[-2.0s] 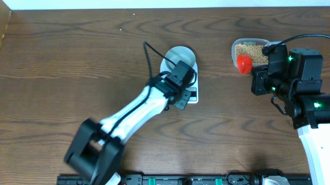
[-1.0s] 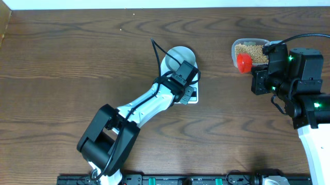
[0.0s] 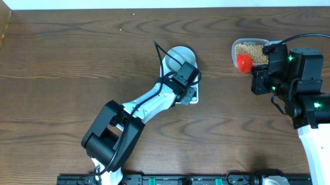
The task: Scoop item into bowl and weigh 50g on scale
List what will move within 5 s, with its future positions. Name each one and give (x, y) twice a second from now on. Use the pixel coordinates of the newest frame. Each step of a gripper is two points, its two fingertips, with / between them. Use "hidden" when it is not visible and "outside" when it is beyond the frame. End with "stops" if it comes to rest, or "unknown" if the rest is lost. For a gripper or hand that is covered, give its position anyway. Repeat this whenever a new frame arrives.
red measuring scoop: (246, 64) (246, 64) (246, 64) (246, 64) (240, 67) (237, 66) (237, 59) (237, 60) stops
robot's left gripper: (182, 92)/(183, 92) (182, 91)/(182, 92) (180, 91)/(181, 92) (173, 70)/(186, 76) (164, 76)/(187, 87) (164, 79)/(185, 89) (178, 89)/(178, 90) (181, 93)/(182, 93) (184, 90)/(184, 90) (183, 92)/(184, 93) (181, 91)/(182, 92)
robot's right gripper: (253, 69)/(253, 69) (253, 69)/(253, 69) (253, 69)/(253, 69) (253, 69)/(253, 69) (246, 73)/(246, 73) (245, 72)/(245, 72) (246, 65)/(246, 65) (245, 66)/(245, 66) stops

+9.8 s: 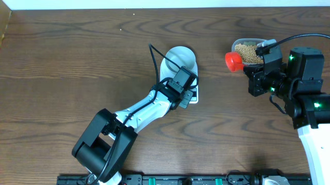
robot's left gripper: (181, 92)/(181, 92) (180, 92)/(181, 93) (177, 84)/(178, 85) (171, 90)/(171, 90) (157, 92)/(158, 93) (168, 85)/(169, 86) (176, 87)/(177, 87) (178, 90)/(179, 90) (180, 90)/(181, 90) (181, 91)/(181, 91) (182, 92)/(183, 92)

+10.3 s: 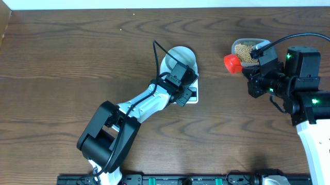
red measuring scoop: (235, 65) (235, 65) (235, 65) (235, 65) (235, 64) (234, 61) (232, 52) (231, 52) (232, 48) (237, 32) (249, 29)
robot's left gripper: (181, 93)/(182, 93) (180, 92)/(181, 92) (181, 92)/(181, 93) (177, 84)/(178, 85) (178, 92)/(178, 92) (179, 83)/(179, 84) (151, 85)/(156, 90) (144, 83)/(163, 100) stops
robot's right gripper: (244, 70)/(244, 70) (244, 70)/(244, 70) (244, 70)/(244, 70) (244, 70)/(244, 70) (243, 69)/(243, 69) (244, 62)/(244, 62) (241, 59)/(241, 59) (240, 59)/(240, 59) (240, 54)/(240, 54) (247, 33)/(247, 33) (256, 33)/(256, 33)

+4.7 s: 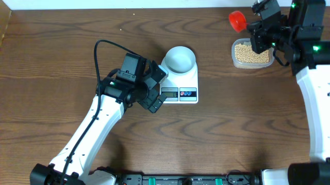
red measuring scoop: (240, 22) (255, 33) (250, 35) (257, 45) (262, 51) (260, 54) (259, 55) stops
robot's right gripper: (248, 28)/(248, 28) (262, 33)/(262, 33) (256, 34)/(256, 34) (259, 43)/(259, 43) (263, 45)/(263, 45) (260, 50)/(260, 50) (255, 52)/(255, 52) (252, 52)/(252, 52) (256, 52)/(256, 52) (254, 53)/(254, 53) (259, 54)/(259, 54)

